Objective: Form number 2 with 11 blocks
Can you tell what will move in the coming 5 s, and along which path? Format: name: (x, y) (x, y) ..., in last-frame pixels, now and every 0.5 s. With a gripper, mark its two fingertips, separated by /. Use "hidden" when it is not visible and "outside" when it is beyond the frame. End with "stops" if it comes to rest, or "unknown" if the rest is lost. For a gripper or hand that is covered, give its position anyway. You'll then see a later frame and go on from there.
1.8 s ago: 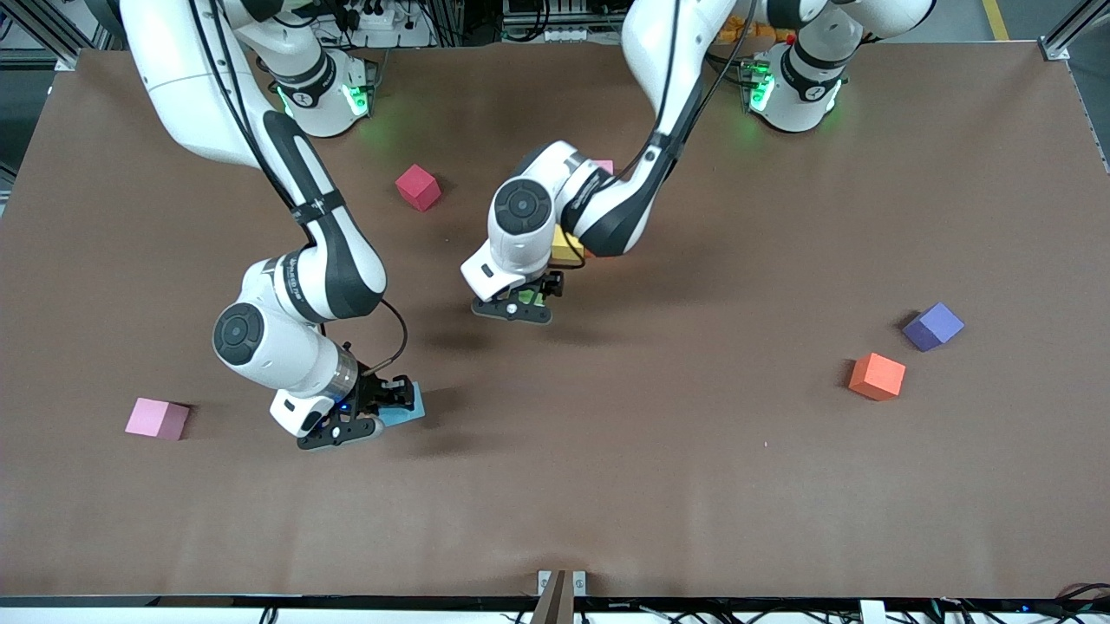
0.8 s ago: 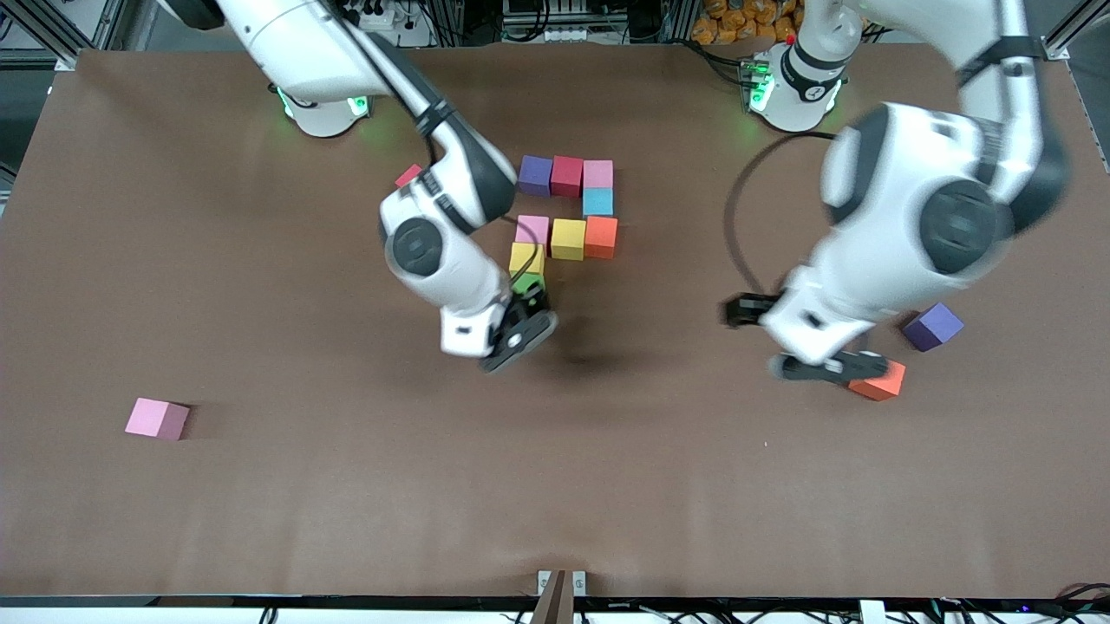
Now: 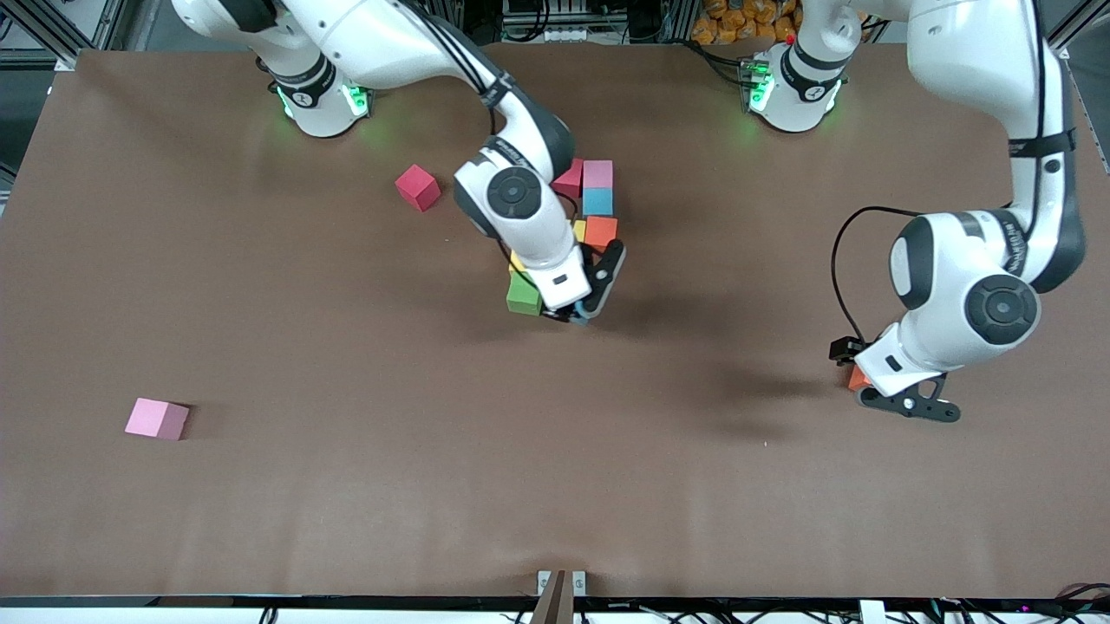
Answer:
light blue block: (579, 302) (584, 303) (577, 301) (570, 299) (565, 298) (561, 298) stops
orange block: (876, 376) (876, 376) (876, 376) (876, 376) (875, 376) (874, 376) (873, 376) (865, 364) (849, 340) (801, 326) (725, 320)
robot's left gripper: (841, 362)/(896, 373) (852, 358)/(903, 378) (868, 359)/(918, 380) (859, 363)/(907, 380) (865, 365)/(913, 382) (856, 368)/(903, 384) (858, 375)/(889, 388) (854, 360)/(884, 378) (821, 333)/(849, 356) (793, 313)/(816, 341) (712, 300)/(727, 329)
robot's right gripper: (576, 314)/(587, 291) (585, 313)/(589, 290) (577, 314)/(581, 291) (573, 308)/(576, 286) (562, 310)/(565, 288) (561, 310)/(564, 288) (559, 312)/(562, 289) (555, 315)/(563, 275) (558, 310)/(565, 268) (495, 306)/(511, 259) (330, 335)/(368, 291)

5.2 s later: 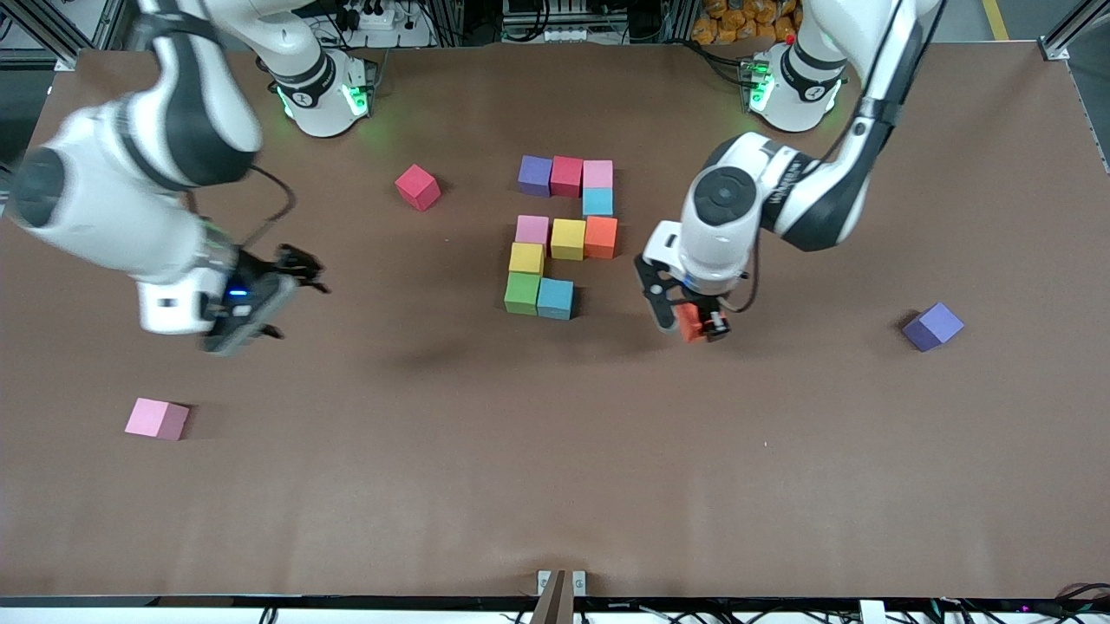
orange block: (697, 319) (660, 316) (643, 310) (627, 304) (618, 303) (613, 303) (605, 302) (598, 301) (590, 300) stops
robot's left gripper: (688, 304)/(701, 332) (655, 302)/(662, 329) (633, 293)/(637, 320) (623, 288)/(625, 315) (614, 288)/(615, 315) (611, 290)/(612, 316) (600, 291)/(600, 317) (593, 293)/(593, 318) (589, 288)/(589, 313) stops
robot's right gripper: (273, 331)/(316, 291) (154, 294)/(210, 270) (109, 223)/(171, 216) (100, 216)/(164, 212) (90, 222)/(156, 217) (90, 222)/(156, 217) (92, 216)/(159, 214) stops

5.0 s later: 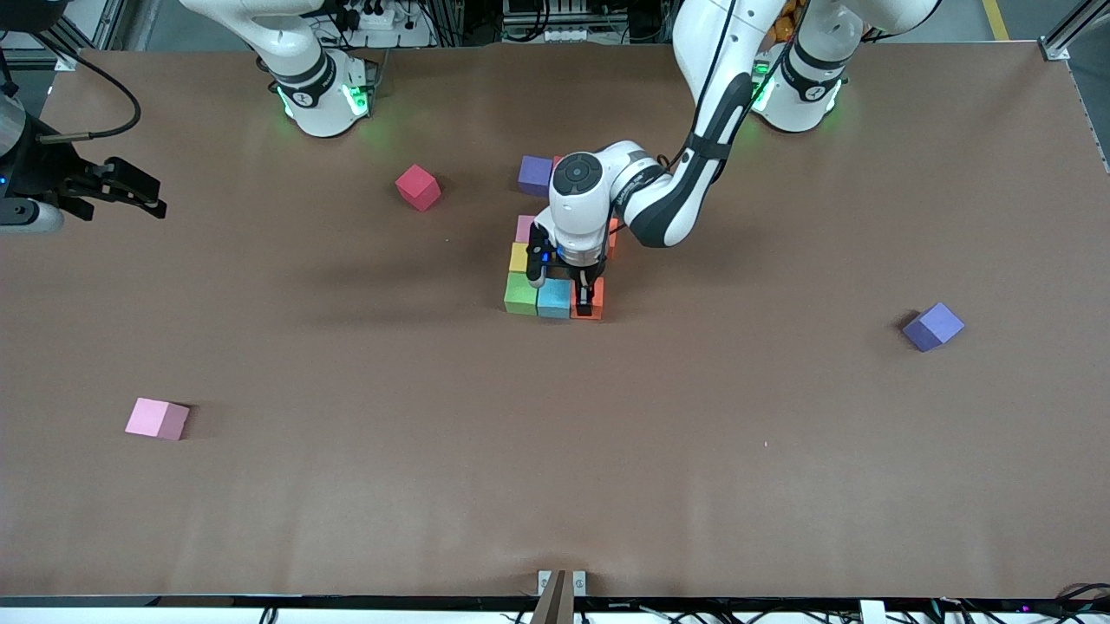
robot's left gripper: (585, 285)/(585, 311) (588, 278)/(588, 317) (587, 276)/(587, 315) (587, 267)/(589, 307) (632, 269)/(650, 315) (764, 315)/(811, 358) (874, 280)/(940, 304) (939, 248)/(1015, 261) (984, 217)/(1063, 217) (967, 215)/(1040, 207) (931, 219)/(1005, 215)

